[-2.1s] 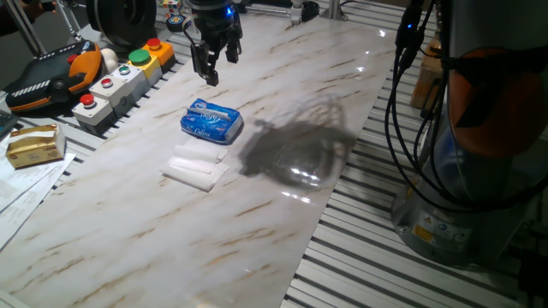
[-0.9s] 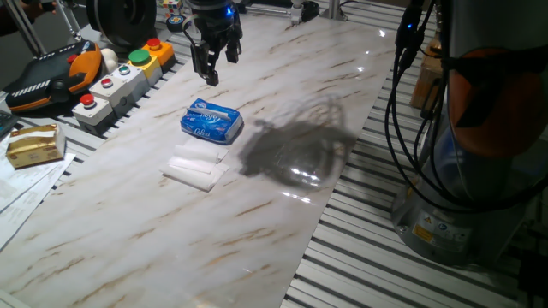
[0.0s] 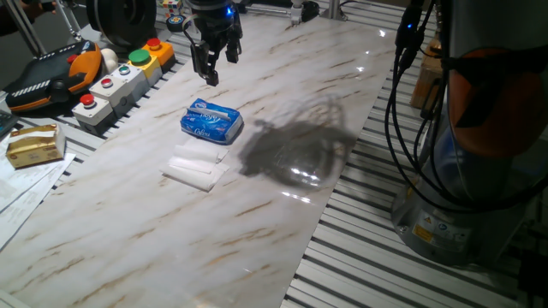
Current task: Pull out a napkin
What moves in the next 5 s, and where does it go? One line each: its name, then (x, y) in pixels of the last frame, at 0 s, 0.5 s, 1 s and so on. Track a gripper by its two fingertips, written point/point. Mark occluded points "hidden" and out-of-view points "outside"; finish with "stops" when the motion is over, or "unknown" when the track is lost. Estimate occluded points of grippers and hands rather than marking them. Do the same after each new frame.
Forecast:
gripper: (212, 83)/(233, 61) (212, 83)/(233, 61) (213, 83)/(233, 62) (218, 80)/(228, 69) (221, 80)/(222, 80) (221, 87)/(221, 86) (220, 94)/(220, 94) (220, 97)/(220, 97) (218, 97)/(218, 97) stops

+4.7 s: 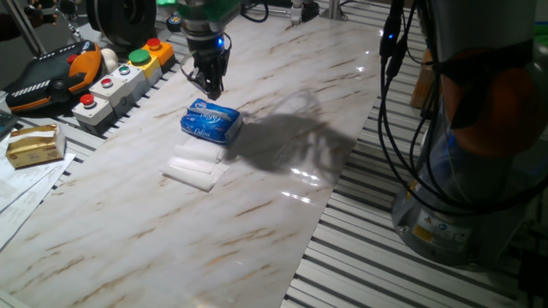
gripper: (214, 96)/(214, 96) (215, 97)/(215, 97) (215, 97)/(215, 97) (213, 98)/(213, 98) (211, 102)/(211, 102) (209, 105)/(210, 105) (209, 107)/(209, 106) (209, 106)/(210, 106) (205, 111)/(213, 103) (205, 114)/(212, 107) (207, 114)/(211, 109)

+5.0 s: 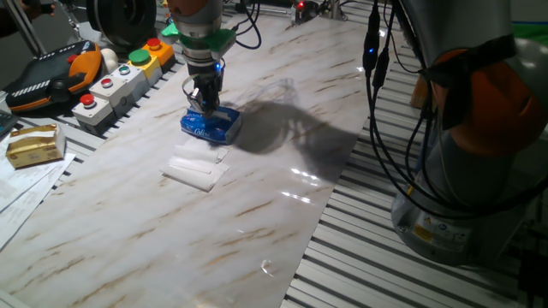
white paper napkin: (210, 113) (210, 112) (209, 110) (209, 109) (208, 107) (206, 104) (204, 101) (203, 100) stops
gripper: (206, 114)/(211, 108) (209, 111)/(209, 111) (209, 107)/(209, 107) (209, 103)/(209, 103) (208, 99)/(208, 99) (206, 92)/(206, 92) (205, 88)/(205, 88) (203, 86)/(203, 86) stops

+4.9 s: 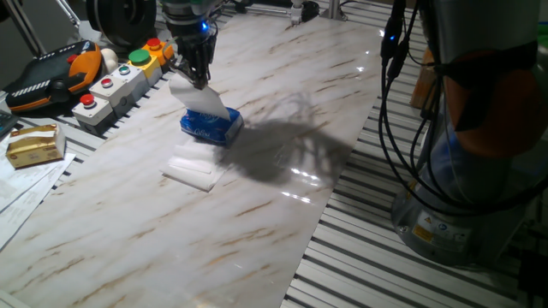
white paper napkin: (200, 98) (201, 97) (201, 96) (202, 95) (213, 99) (209, 108) (204, 116) (201, 122) (201, 132) (208, 155) (208, 155)
gripper: (201, 84)/(201, 84) (203, 81)/(203, 81) (204, 80)/(204, 80) (207, 78)/(207, 78) (207, 78)/(207, 78) (203, 83)/(203, 83) (197, 93)/(197, 93) (192, 102)/(192, 102) (189, 111)/(191, 109) (186, 110)/(201, 97) (197, 96)/(210, 84)

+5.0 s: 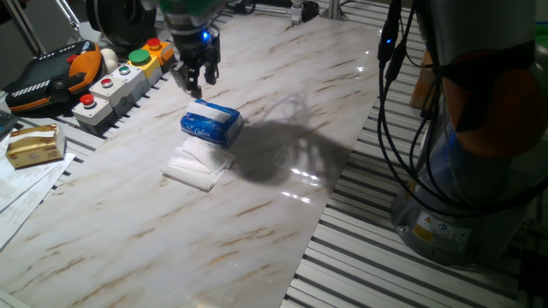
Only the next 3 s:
gripper: (197, 96)/(210, 83) (205, 88)/(212, 81) (211, 83)/(211, 83) stops

